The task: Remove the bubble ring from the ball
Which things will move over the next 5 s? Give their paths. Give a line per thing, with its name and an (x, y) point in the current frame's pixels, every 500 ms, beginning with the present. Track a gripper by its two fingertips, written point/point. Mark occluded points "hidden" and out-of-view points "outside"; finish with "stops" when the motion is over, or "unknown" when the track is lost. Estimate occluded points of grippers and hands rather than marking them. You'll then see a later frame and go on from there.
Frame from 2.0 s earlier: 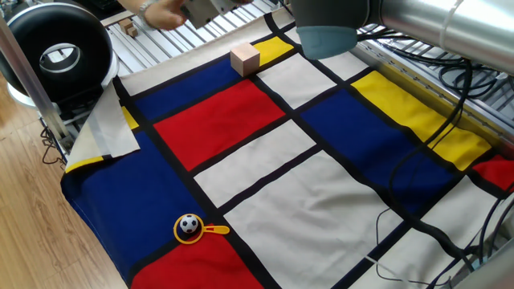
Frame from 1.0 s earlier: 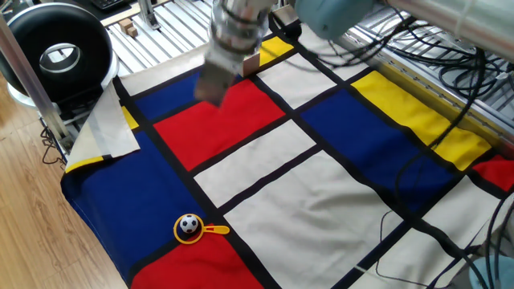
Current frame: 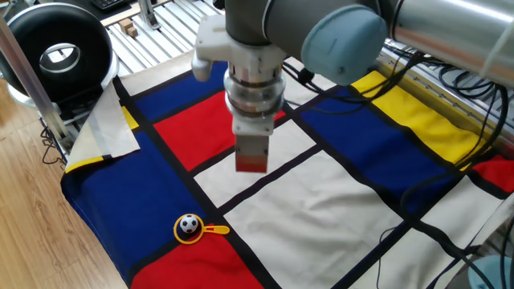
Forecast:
robot gripper: (251, 171)/(252, 151) (258, 184)/(258, 163) (257, 182)/(258, 162) (260, 185)/(260, 164) (262, 190)/(261, 169) (233, 207)/(234, 187) (216, 220)/(217, 200) (206, 231)/(207, 211) (209, 238)/(210, 217) (210, 241)/(211, 220) (211, 242)/(212, 221)

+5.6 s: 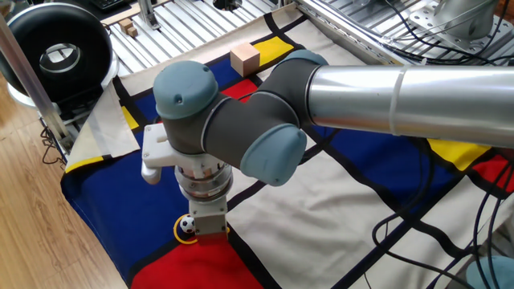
robot gripper: (212, 243)/(213, 222) (208, 247)/(209, 226) (203, 250)/(205, 229) (201, 251)/(204, 230) (201, 252)/(203, 231) (201, 252)/(203, 231) (200, 251)/(203, 232) stops

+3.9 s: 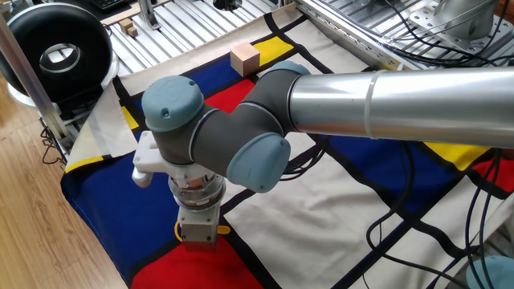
yellow bubble ring: (201, 230) (200, 230) (198, 230) (199, 227) (199, 225) (198, 221) (201, 211) (210, 196) (222, 183) (224, 183) (227, 174)
robot gripper: (200, 250)/(202, 235) (199, 250)/(200, 235) (198, 250)/(199, 234) (198, 247)/(200, 232) (198, 243)/(200, 229) (196, 238)/(199, 224) (199, 227)/(202, 213) (210, 213)/(212, 199) (221, 201)/(224, 187) (218, 200)/(223, 187) (222, 189)/(226, 177)

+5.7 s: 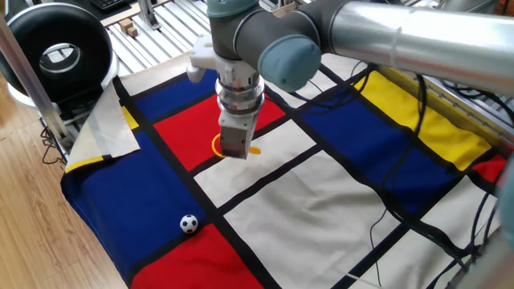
yellow bubble ring: (234, 148) (237, 141) (241, 139) (242, 139) (242, 140) (233, 136) (228, 139) stops
robot gripper: (233, 157)/(236, 149) (236, 151)/(239, 143) (242, 149)/(243, 140) (244, 149)/(245, 140) (245, 149)/(246, 140) (237, 147)/(238, 136) (232, 147)/(234, 133) (228, 148)/(230, 133) (226, 153)/(229, 138) (231, 165)/(235, 148) (235, 174)/(240, 157)

